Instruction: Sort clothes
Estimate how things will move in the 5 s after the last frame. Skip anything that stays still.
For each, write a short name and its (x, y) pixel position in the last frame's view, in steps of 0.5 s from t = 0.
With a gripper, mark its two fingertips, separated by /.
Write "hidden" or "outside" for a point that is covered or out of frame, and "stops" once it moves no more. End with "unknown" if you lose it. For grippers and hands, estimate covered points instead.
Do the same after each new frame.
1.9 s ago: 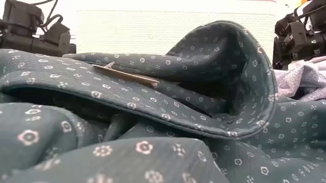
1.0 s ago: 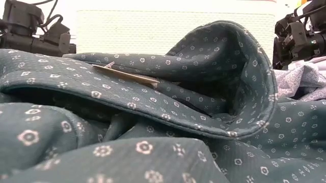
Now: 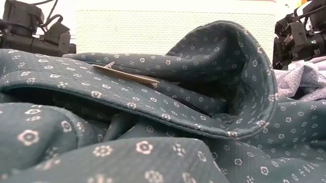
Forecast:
robot's left gripper: (97, 61)/(97, 61) (97, 61)/(97, 61) (97, 61)/(97, 61) (97, 61)/(97, 61) (97, 59)/(97, 59) (94, 56)/(95, 56) (88, 76)/(93, 77) (96, 83)/(100, 81) (94, 83)/(95, 76) (92, 83)/(97, 82) (87, 92)/(92, 92)
robot's right gripper: (243, 60)/(243, 60) (243, 60)/(243, 60) (243, 60)/(243, 60) (242, 58)/(242, 58) (241, 38)/(241, 38) (243, 23)/(243, 26) (240, 28)/(241, 32) (239, 29)/(239, 34) outside/(245, 10) outside/(244, 5) (239, 14)/(238, 21)

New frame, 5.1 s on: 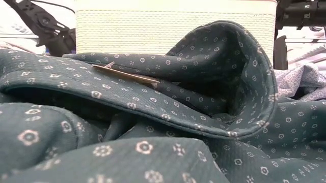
robot's left gripper: (85, 96)/(91, 96) (88, 104)/(93, 104) (93, 103)/(95, 103) (93, 103)/(95, 103) (95, 98)/(95, 98) (108, 49)/(109, 49) (130, 35)/(130, 35) (138, 35)/(138, 35) (146, 29)/(146, 29) (139, 37)/(140, 37) (127, 42)/(128, 40)
robot's right gripper: (239, 14)/(238, 21) (239, 15)/(238, 21) (239, 16)/(238, 23) (239, 16)/(238, 23) (239, 15)/(238, 22) (229, 18)/(232, 22) (181, 18)/(183, 19) (159, 37)/(163, 37) (145, 39)/(149, 40) (157, 42)/(157, 42) (169, 8)/(169, 8)

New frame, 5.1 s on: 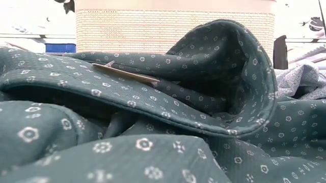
robot's left gripper: (124, 39)/(126, 38) (114, 47)/(115, 45) (109, 40)/(111, 38) (108, 40)/(110, 39) (108, 41)/(110, 39) (108, 41)/(109, 39) (99, 52)/(100, 48) (76, 66)/(77, 63) (45, 71)/(47, 67) outside outside
robot's right gripper: outside outside outside outside (180, 11)/(179, 12) (182, 13)/(179, 17) (190, 18)/(187, 22) (190, 18)/(187, 23) (191, 19)/(188, 23) (196, 38)/(192, 41) (193, 35)/(190, 38)

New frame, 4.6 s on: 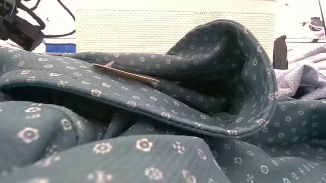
robot's left gripper: outside outside outside outside outside (48, 3)/(48, 3) (88, 8)/(88, 8) outside outside outside outside
robot's right gripper: (195, 37)/(192, 40) (193, 34)/(190, 38) (194, 34)/(191, 38) (195, 35)/(191, 38) (195, 35)/(192, 38) (195, 35)/(192, 38) (172, 19)/(170, 23) outside outside outside/(114, 3) outside

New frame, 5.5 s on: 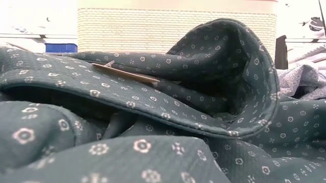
pink woven plastic basket: (177, 41) (177, 41) (177, 41) (177, 41) (177, 41) (177, 41) (177, 41) (177, 41) (163, 42) (137, 46) (113, 50)
robot's left gripper: (97, 0)/outside (95, 2)/(97, 1) (92, 1)/(95, 1) (94, 8)/(98, 6) (95, 17)/(98, 15) (96, 20)/(100, 17) (108, 47)/(113, 43) (112, 48)/(119, 43) (113, 67)/(119, 64) (102, 66)/(103, 65) (83, 67)/(84, 67)
robot's right gripper: outside outside (191, 23)/(191, 23) (195, 31)/(195, 31) (191, 25)/(191, 26) (196, 20)/(195, 29) outside/(200, 9) (205, 4)/(208, 11) (206, 5)/(208, 11) (206, 5)/(209, 12) (211, 13)/(215, 19)

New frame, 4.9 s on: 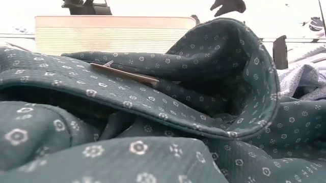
pink woven plastic basket: (115, 51) (107, 48) (107, 39) (108, 42) (108, 42) (106, 40) stops
robot's left gripper: (87, 67)/(88, 67) (82, 65)/(83, 65) (82, 65)/(83, 65) (84, 61)/(92, 61) (86, 50)/(95, 48) (86, 50)/(95, 49) (86, 50)/(95, 49) (86, 50)/(95, 49) (88, 49)/(97, 48) (91, 48)/(100, 46) (81, 54)/(90, 53)
robot's right gripper: (209, 11)/(213, 17) (210, 20)/(214, 26) (187, 57)/(193, 63) (175, 77)/(182, 83) (170, 93)/(177, 98) (171, 113)/(179, 115) (182, 109)/(183, 109) (186, 62)/(186, 62) (180, 2)/(180, 2) outside (148, 17)/(148, 17)

